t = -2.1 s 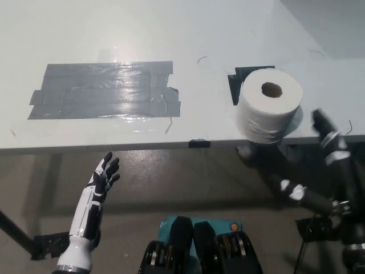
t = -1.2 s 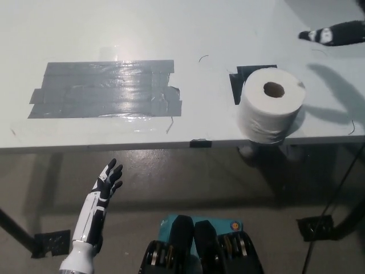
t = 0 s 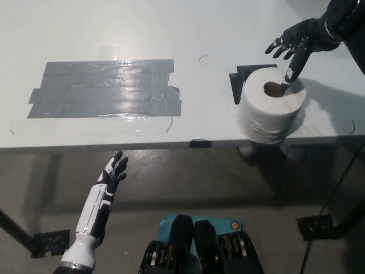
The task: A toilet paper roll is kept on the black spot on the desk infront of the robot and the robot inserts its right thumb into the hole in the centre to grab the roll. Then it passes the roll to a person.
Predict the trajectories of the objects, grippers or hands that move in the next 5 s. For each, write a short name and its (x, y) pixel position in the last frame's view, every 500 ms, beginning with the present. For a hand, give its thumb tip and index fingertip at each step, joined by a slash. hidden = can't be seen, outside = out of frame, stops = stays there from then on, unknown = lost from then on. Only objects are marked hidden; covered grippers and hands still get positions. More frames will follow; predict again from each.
white toilet paper roll: (270, 105) (270, 105) (270, 105) (270, 105) (270, 105) (270, 106) (275, 106) (288, 98) (294, 91) (281, 72) (280, 25)
left robot hand: (106, 172)/(120, 152) (107, 171)/(121, 151) (107, 171)/(122, 151) (108, 170)/(123, 150) (109, 169)/(124, 149) (110, 167)/(125, 147) (112, 163)/(127, 143) (113, 159)/(128, 139) (112, 160)/(127, 141) (111, 161)/(127, 142) (114, 148)/(129, 128)
right robot hand: (281, 90)/(266, 53) (277, 86)/(263, 46) (270, 85)/(259, 44) (273, 88)/(264, 47) (274, 93)/(262, 57) (271, 96)/(247, 73) (277, 94)/(257, 78) (298, 88)/(284, 72) (307, 94)/(300, 71) (290, 82)/(289, 59) (288, 35)/(285, 19)

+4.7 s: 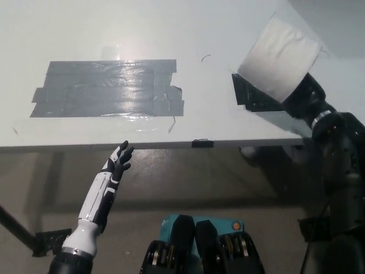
white toilet paper roll: (279, 59) (281, 3) hidden hidden (255, 2) (236, 9) (238, 17) (231, 32) (218, 45) (214, 33) (209, 11)
left robot hand: (111, 159)/(127, 140) (115, 140)/(131, 120) (117, 134)/(134, 114) (119, 129)/(136, 110) (119, 133)/(135, 113) (119, 133)/(136, 113) (120, 133)/(136, 113) (120, 131)/(137, 112) (121, 128)/(137, 109) stops
right robot hand: (288, 70)/(288, 47) (288, 13)/(282, 0) outside outside (262, 1)/(250, 0) (254, 7)/(245, 0) (252, 14)/(245, 1) (243, 31)/(239, 8) (228, 50)/(227, 18) (232, 35)/(233, 11) (235, 5)/(240, 0)
human hand: outside outside outside outside (178, 55)/(198, 101) (177, 50)/(201, 98) (179, 34)/(204, 83) (183, 29)/(207, 79) (182, 34)/(197, 79) (179, 26)/(194, 64) (174, 2)/(188, 40)

